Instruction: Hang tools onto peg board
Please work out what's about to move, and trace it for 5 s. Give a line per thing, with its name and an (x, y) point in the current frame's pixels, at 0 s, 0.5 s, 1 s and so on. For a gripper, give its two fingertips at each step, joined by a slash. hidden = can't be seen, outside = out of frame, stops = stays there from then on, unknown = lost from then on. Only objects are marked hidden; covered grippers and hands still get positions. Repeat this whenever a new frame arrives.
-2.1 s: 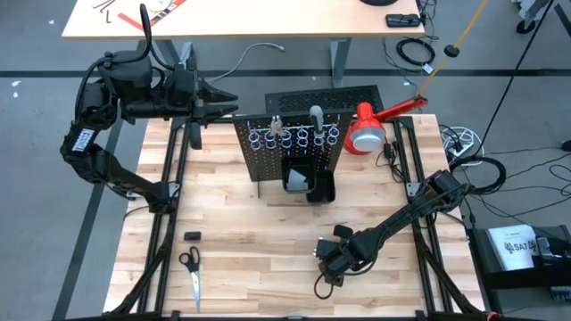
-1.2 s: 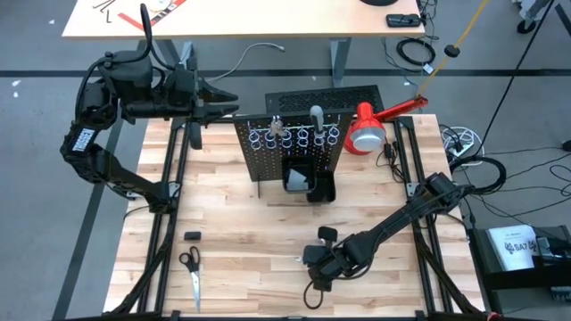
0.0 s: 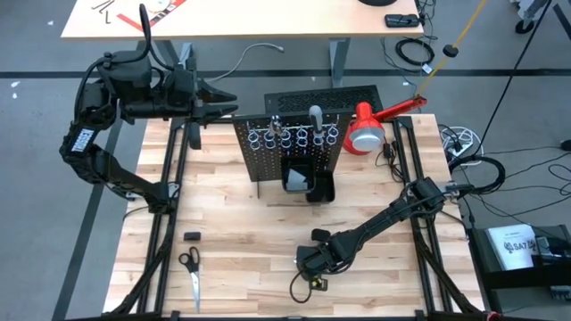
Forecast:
silver wrench: (310, 259) hidden hidden (302, 251) (302, 251) (302, 251) hidden hidden hidden (291, 254) (291, 254)
robot's left gripper: (236, 98)/(237, 107) (236, 98)/(237, 107) (236, 98)/(237, 107) (232, 91)/(233, 100) (222, 151)/(219, 159) (257, 219)/(257, 219) (260, 254)/(260, 254) (258, 253)/(258, 254) (257, 238)/(257, 238) (262, 236)/(262, 237) (275, 253)/(274, 256)
robot's right gripper: (314, 261)/(314, 260) (307, 260)/(307, 260) (301, 254)/(301, 254) (298, 249)/(298, 249) (298, 243)/(298, 243) (300, 258)/(300, 254) (301, 253)/(302, 245) (305, 254)/(305, 251) (300, 255)/(300, 255) (291, 255)/(291, 255) (290, 254)/(290, 254)

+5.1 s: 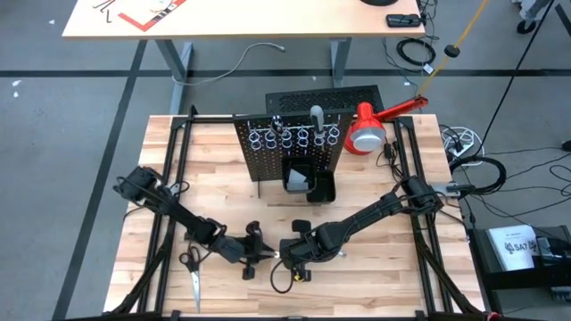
robot's right gripper: (290, 254)/(290, 254) (291, 255)/(291, 255) (306, 265)/(306, 258) (308, 262)/(308, 253) (308, 258)/(308, 258) (303, 257)/(303, 257) (299, 256)/(299, 256) (299, 255)/(299, 255) (292, 257)/(292, 254) (298, 257)/(297, 247) (295, 254)/(295, 253)

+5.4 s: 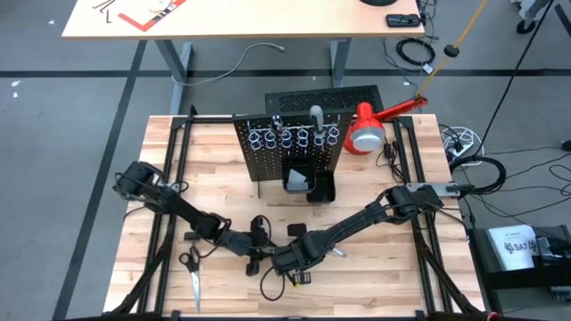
robot's left gripper: (277, 247)/(276, 256) (271, 247)/(271, 255) (268, 249)/(268, 257) (269, 247)/(268, 256) (268, 247)/(267, 253) stops
robot's right gripper: (293, 254)/(293, 254) (288, 254)/(288, 254) (286, 254)/(286, 254) (282, 258)/(282, 258) (280, 259)/(280, 259) (281, 258)/(281, 257) (276, 257)/(277, 249) (275, 256)/(275, 247) (271, 248)/(271, 241) (267, 247)/(267, 245) (269, 248)/(269, 248)

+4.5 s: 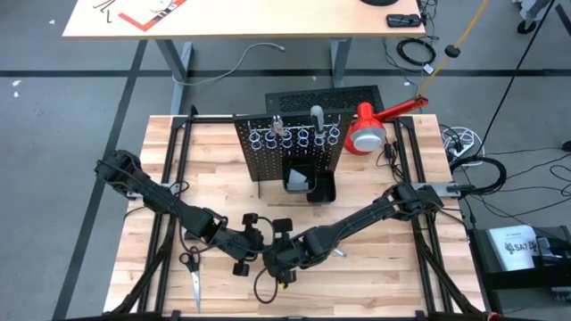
silver wrench: hidden (272, 254) (267, 246) (270, 211) (262, 191) (247, 191) (244, 194) (242, 195) (240, 195) (238, 194) (237, 192)
robot's left gripper: (268, 246)/(268, 247) (270, 242)/(269, 249) (259, 226)/(257, 239) (241, 208)/(240, 213) (236, 187)/(236, 188) (224, 172)/(225, 181) (229, 175)/(229, 190) (234, 183)/(232, 197) (236, 192)/(234, 199) (242, 190)/(241, 196) (241, 192)/(241, 193)
robot's right gripper: (267, 247)/(267, 245) (269, 248)/(269, 248) (269, 247)/(269, 246) (272, 206)/(272, 205) (265, 182)/(265, 182) (245, 188)/(245, 188) (238, 189)/(238, 189) (236, 194)/(236, 194) stops

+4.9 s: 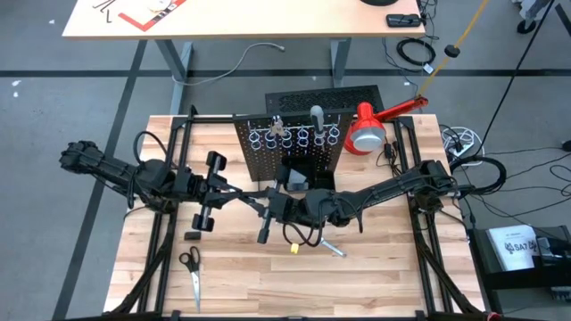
silver wrench: (237, 193) (234, 185) (240, 147) (250, 128) (252, 128) (254, 131) (256, 136) (256, 144) stops
robot's left gripper: (242, 192)/(242, 194) (233, 181)/(233, 183) (240, 141)/(240, 143) (252, 121)/(253, 123) (256, 120)/(257, 121) (261, 126)/(262, 127) (261, 125)/(262, 129) (254, 117)/(258, 127) (238, 115)/(241, 128) (239, 123)/(242, 136) (245, 142)/(246, 156)
robot's right gripper: (236, 193)/(237, 193) (238, 196)/(241, 188) (255, 211)/(261, 199) (259, 216)/(265, 204) (259, 216)/(265, 204) (259, 215)/(265, 204) (263, 208)/(271, 197) (288, 202)/(297, 190) (310, 196)/(317, 185) (338, 228)/(340, 216) (329, 255)/(329, 244)

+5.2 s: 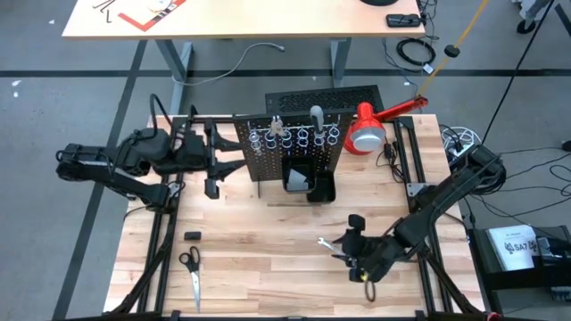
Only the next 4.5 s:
silver wrench: (331, 247) (331, 247) (330, 246) hidden (322, 247) hidden hidden hidden hidden (312, 248)
robot's left gripper: (249, 147)/(250, 161) (258, 159)/(259, 173) (258, 162)/(258, 176) (255, 167)/(255, 181) stops
robot's right gripper: (331, 256)/(332, 244) (333, 252)/(336, 243) (336, 246)/(336, 245) (329, 243)/(329, 243) (318, 248)/(318, 248) (321, 250)/(323, 241) (324, 247)/(324, 246) (322, 247)/(322, 247) (313, 246)/(313, 246) (312, 247)/(312, 247)

